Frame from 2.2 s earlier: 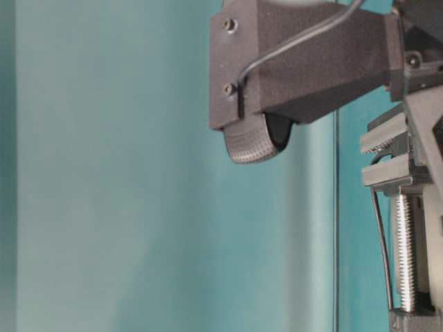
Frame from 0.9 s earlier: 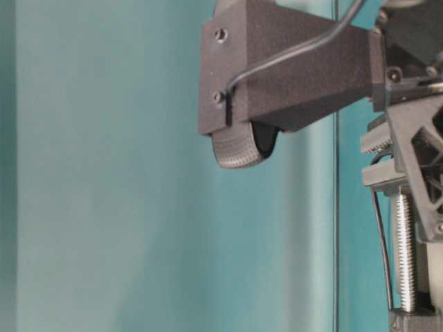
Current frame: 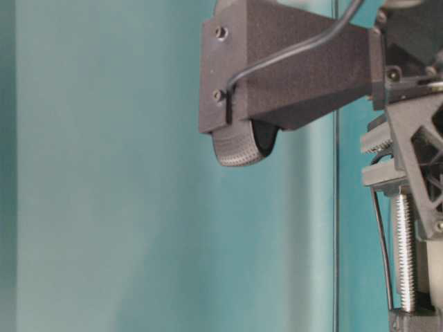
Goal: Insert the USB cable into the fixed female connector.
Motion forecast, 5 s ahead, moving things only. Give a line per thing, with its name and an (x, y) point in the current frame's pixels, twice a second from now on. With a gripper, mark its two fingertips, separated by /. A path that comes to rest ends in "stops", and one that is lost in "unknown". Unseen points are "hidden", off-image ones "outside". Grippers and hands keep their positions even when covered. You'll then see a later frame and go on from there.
right gripper: (435, 149)/(435, 133) (435, 149)/(435, 133) (431, 148)/(431, 133) (428, 148)/(428, 133) (425, 147)/(425, 132) (423, 147)/(423, 132) (422, 147)/(422, 132) (420, 147)/(420, 132) (419, 147)/(419, 132) (422, 154)/(422, 126) (427, 160)/(429, 119)

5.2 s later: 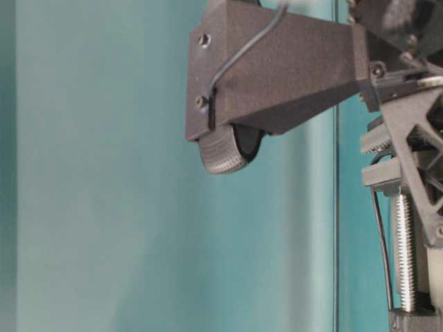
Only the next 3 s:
right gripper: (429, 163)/(432, 116) (407, 162)/(429, 114) (382, 88)/(404, 65) (367, 25)/(377, 19) outside outside outside

